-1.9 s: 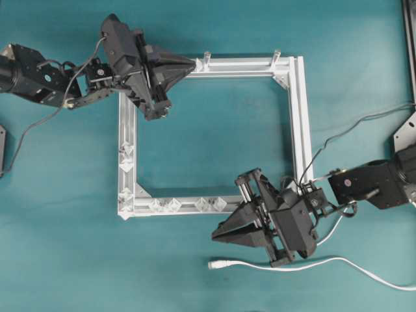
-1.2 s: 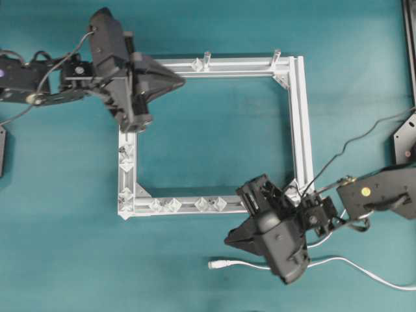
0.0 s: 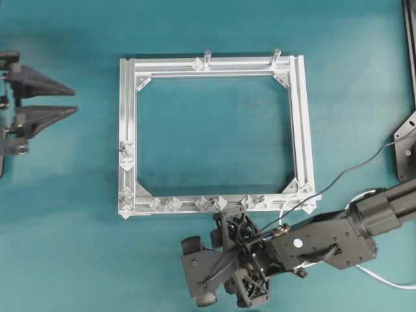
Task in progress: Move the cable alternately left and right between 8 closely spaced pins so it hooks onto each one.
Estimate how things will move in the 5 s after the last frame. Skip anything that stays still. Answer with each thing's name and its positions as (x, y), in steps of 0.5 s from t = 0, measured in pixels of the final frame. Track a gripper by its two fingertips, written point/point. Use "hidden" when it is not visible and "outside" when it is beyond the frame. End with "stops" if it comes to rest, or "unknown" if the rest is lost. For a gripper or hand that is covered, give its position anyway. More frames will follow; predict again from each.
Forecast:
white cable: (339, 259) (339, 259) (339, 259) (339, 259) (346, 254) (353, 253) (356, 253) (356, 253) (355, 248) (352, 246) (352, 245)
robot's left gripper: (67, 86)/(71, 114) (40, 92)/(42, 120) (40, 96)/(43, 124) stops
robot's right gripper: (215, 281)/(211, 251) (216, 278)/(213, 249) (213, 269)/(213, 260) (212, 269)/(212, 260) (225, 264)/(227, 255) (253, 267)/(260, 260) (262, 270)/(271, 266) (273, 245)/(283, 243) (280, 206)/(289, 205) (276, 196)/(285, 195) (275, 193)/(285, 193)

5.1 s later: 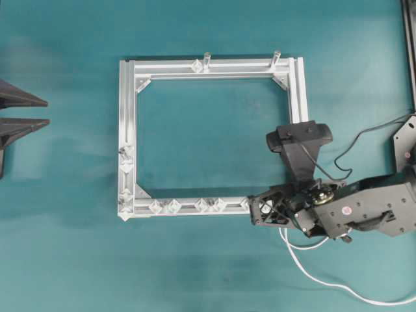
white cable: (352, 245) (350, 243) (345, 238) (340, 233) (337, 230) (336, 230) (335, 230) (333, 229) (333, 229) (332, 229) (329, 228)
robot's right gripper: (275, 193)/(285, 192) (275, 189)/(284, 189) (278, 152)/(287, 152) (267, 137)/(276, 137) (235, 134)/(244, 133) (227, 143)/(236, 142) (220, 173)/(229, 172) (226, 195)/(236, 195) (227, 200)/(237, 200) (227, 200)/(236, 200) (225, 217)/(234, 217)

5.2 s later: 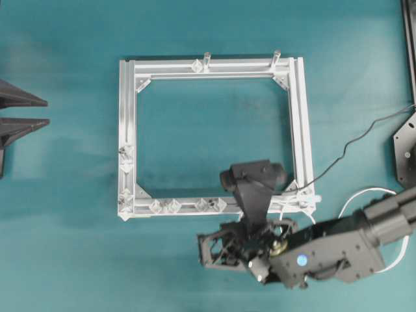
white cable: (327, 228) (323, 228) (320, 226) (317, 224) (316, 223) (316, 222) (315, 222) (315, 222) (315, 222) (313, 219) (308, 216)
robot's right gripper: (223, 228)/(233, 228) (213, 247)/(223, 247) (197, 245)/(207, 244) (179, 243)/(188, 242) (175, 214)/(185, 213) (176, 198)/(185, 197) (176, 197)/(185, 197) (176, 198)/(185, 197) (175, 190)/(185, 189) (172, 152)/(181, 152) (157, 149)/(167, 148)

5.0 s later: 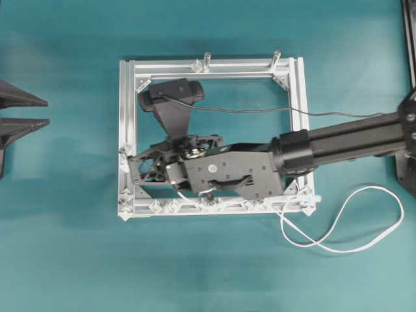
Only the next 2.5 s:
white cable: (308, 216) (300, 213) (299, 214) stops
robot's right gripper: (157, 149)/(166, 149) (137, 150)/(146, 149) (131, 168)/(140, 167) (132, 200)/(142, 198) (134, 207)/(143, 205) (134, 206)/(143, 204)

